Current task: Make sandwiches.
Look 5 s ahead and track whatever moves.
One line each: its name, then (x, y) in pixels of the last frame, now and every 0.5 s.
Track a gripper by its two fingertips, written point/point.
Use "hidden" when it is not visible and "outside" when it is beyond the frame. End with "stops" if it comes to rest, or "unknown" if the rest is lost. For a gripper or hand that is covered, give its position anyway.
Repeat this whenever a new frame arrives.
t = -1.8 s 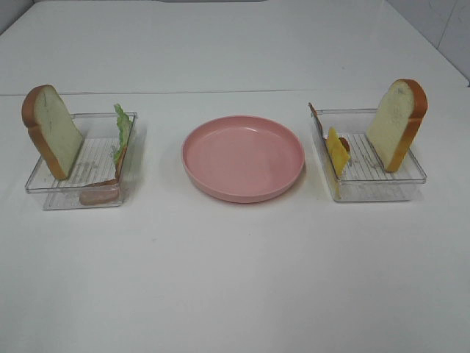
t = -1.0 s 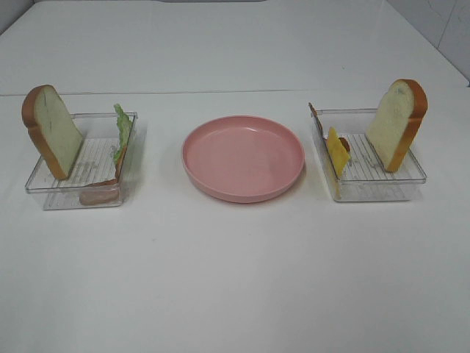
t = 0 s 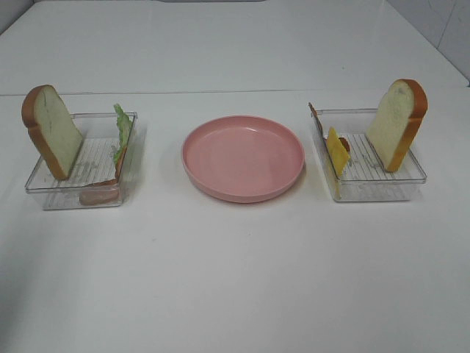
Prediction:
white bread slice: (52, 132) (52, 132) (52, 132) (52, 132) (53, 130) (54, 120) (70, 27) (185, 44) (250, 104) (256, 130) (250, 143)
left gripper: outside outside (0, 101)/(59, 91) (10, 113)/(62, 102) (24, 122)/(65, 113) (34, 100)/(56, 100) outside (213, 48)/(234, 43) (229, 89)/(249, 84) (234, 115)/(254, 111) (218, 134)/(261, 119)

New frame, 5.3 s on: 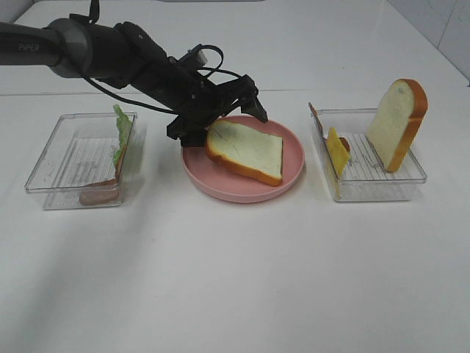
green lettuce leaf: (122, 134) (122, 134) (122, 134) (122, 134) (122, 134) (122, 134) (122, 134) (121, 134) (122, 118) (168, 104) (244, 109)
left gripper: (204, 147)/(267, 122) (193, 123)/(249, 109) (170, 39)/(234, 37) (136, 66)/(200, 63) (103, 92)/(165, 88) (93, 115)/(150, 110) (104, 128)/(149, 121) (113, 126)/(138, 125) (120, 101)/(130, 107) (167, 85)/(176, 89) (242, 92)/(250, 93)

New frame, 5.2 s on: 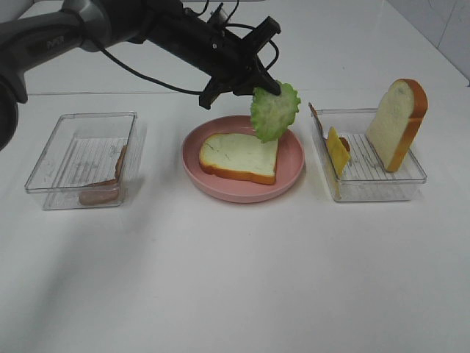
green lettuce leaf: (275, 111) (269, 141) (246, 150) (238, 150) (234, 149) stops
left gripper: (272, 95)/(280, 94) (260, 122)/(268, 121) (233, 137)/(241, 138) (215, 112)/(249, 103) (187, 79)/(246, 65) (130, 61)/(198, 60) (92, 115)/(166, 118) (83, 149)/(156, 155) (91, 165)/(159, 172) (106, 168)/(144, 171) (117, 169)/(123, 169)

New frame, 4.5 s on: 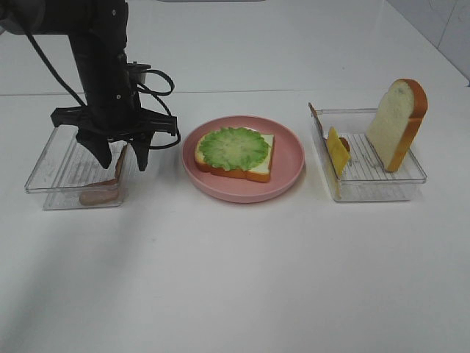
bacon strip: (109, 183) (109, 181) (119, 150) (162, 135) (218, 127) (270, 121) (259, 133) (249, 146) (242, 148) (235, 150) (231, 151)
left gripper: (107, 168)/(142, 171) (117, 167)/(123, 167) (117, 131)/(123, 131) (155, 114)/(161, 114) (208, 105)/(214, 104) (255, 98)/(262, 95) (240, 115)/(246, 114) (224, 133)/(231, 133) (207, 137)/(232, 133) (190, 140)/(235, 131) (166, 86)/(224, 81)

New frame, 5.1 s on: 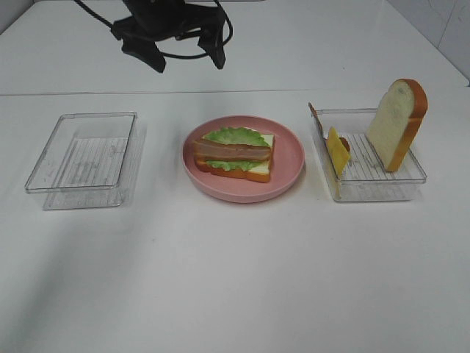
left gripper: (162, 73)/(220, 69) (92, 20)/(159, 19) (0, 38)/(15, 34) outside outside outside outside outside outside outside outside

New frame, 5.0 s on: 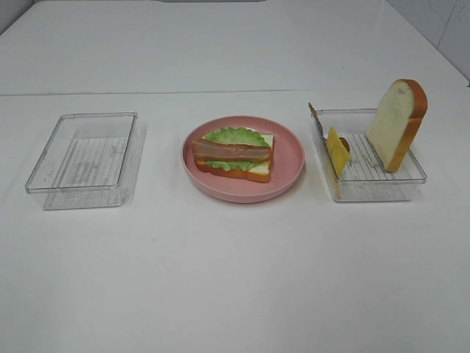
right gripper: outside outside outside (427, 145)/(469, 140) (366, 121)/(417, 113) (300, 94)/(361, 84) (285, 115)/(340, 105) (304, 117)/(357, 112) (306, 125)/(351, 121) (320, 124)/(337, 123) (322, 121)/(327, 121)

